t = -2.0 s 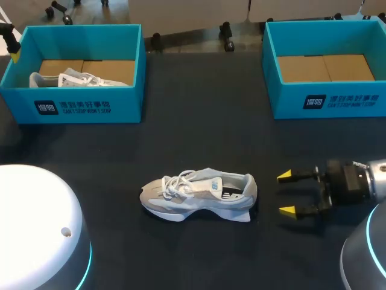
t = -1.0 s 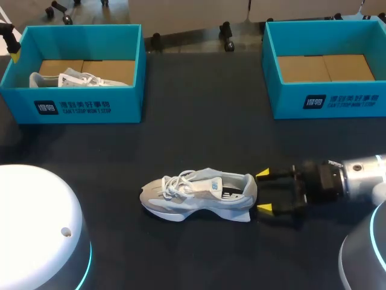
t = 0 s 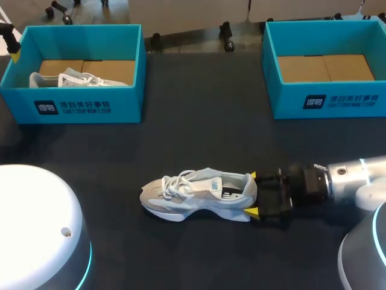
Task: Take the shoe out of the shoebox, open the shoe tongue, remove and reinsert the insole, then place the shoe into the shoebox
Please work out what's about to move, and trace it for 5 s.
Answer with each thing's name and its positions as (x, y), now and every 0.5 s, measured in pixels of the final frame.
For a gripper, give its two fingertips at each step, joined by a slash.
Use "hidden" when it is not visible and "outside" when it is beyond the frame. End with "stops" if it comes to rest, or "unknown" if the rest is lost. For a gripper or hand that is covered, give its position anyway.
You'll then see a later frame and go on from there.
robot's left gripper: (14, 60)/outside (14, 60)/outside (14, 60)/outside (14, 60)/outside (14, 60)/outside (15, 60)/outside (12, 65)/outside (17, 83)/outside (17, 84)/outside (29, 105)/(14, 130) (25, 117)/(29, 138)
robot's right gripper: (244, 211)/(244, 184) (240, 212)/(239, 185) (236, 212)/(234, 185) (230, 212)/(229, 185) stops

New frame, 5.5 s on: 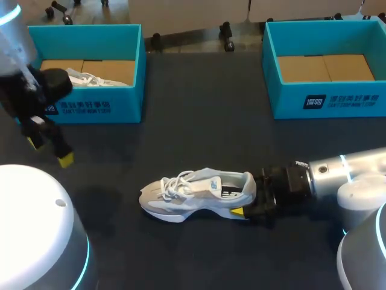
robot's left gripper: (44, 149)/(69, 164) (50, 162)/(88, 170) (93, 175)/(133, 177) (136, 178)/(176, 179) (159, 177)/(198, 178) (178, 179)/(214, 180) (191, 180)/(224, 184) (187, 182)/(218, 188) (186, 183)/(210, 190) (193, 182)/(208, 185) (191, 183)/(204, 186)

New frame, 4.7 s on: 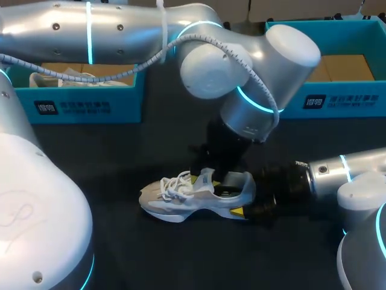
robot's left gripper: (193, 181)/(207, 185) (195, 184)/(206, 187) (197, 181)/(199, 181) (173, 175)/(175, 176) (151, 183)/(153, 183) (143, 188)/(145, 188) (131, 176)/(156, 174) (149, 160)/(170, 163) (175, 155)/(175, 156) (189, 154)/(190, 155) (210, 153)/(210, 153)

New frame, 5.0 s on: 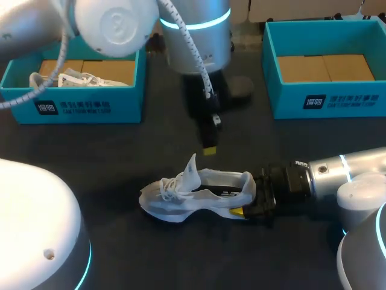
robot's left gripper: (210, 153)/(210, 153) (216, 161)/(216, 162) (229, 170)/(230, 170) (233, 183)/(233, 183) (225, 184)/(225, 184) (220, 189)/(220, 189) (206, 200)/(206, 200) (205, 206)/(205, 206) (210, 203)/(210, 207) (211, 195)/(211, 207) (211, 192)/(211, 203)

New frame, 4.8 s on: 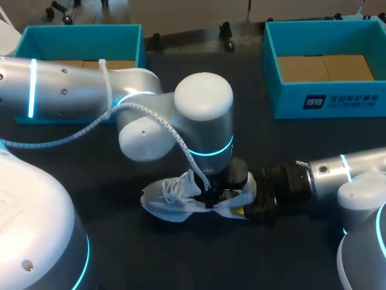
black and blue insole: (206, 195) (207, 193) (206, 192) (206, 190) (206, 189) (205, 186) (203, 183) (206, 180) (212, 182) stops
robot's left gripper: (211, 193)/(211, 205) (210, 191)/(211, 202) (210, 190)/(210, 201) (209, 184)/(209, 195) (207, 184)/(208, 187) (202, 179)/(202, 181) (202, 178)/(202, 180) (211, 175)/(211, 177) (216, 167)/(218, 181) (213, 172)/(213, 189) (215, 179)/(217, 196)

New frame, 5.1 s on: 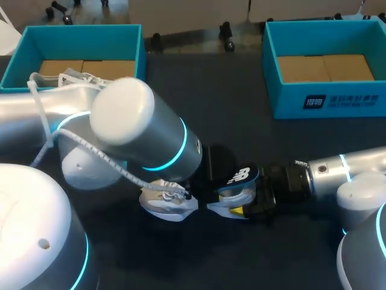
robot's left gripper: (217, 180)/(219, 197) (226, 181)/(229, 195) (232, 186)/(232, 186) (233, 182)/(233, 182) (228, 178)/(228, 179) (225, 180)/(226, 184) (227, 178)/(230, 191) (232, 174)/(235, 185) (236, 171)/(239, 182) (236, 175)/(236, 175) (228, 178)/(229, 182)

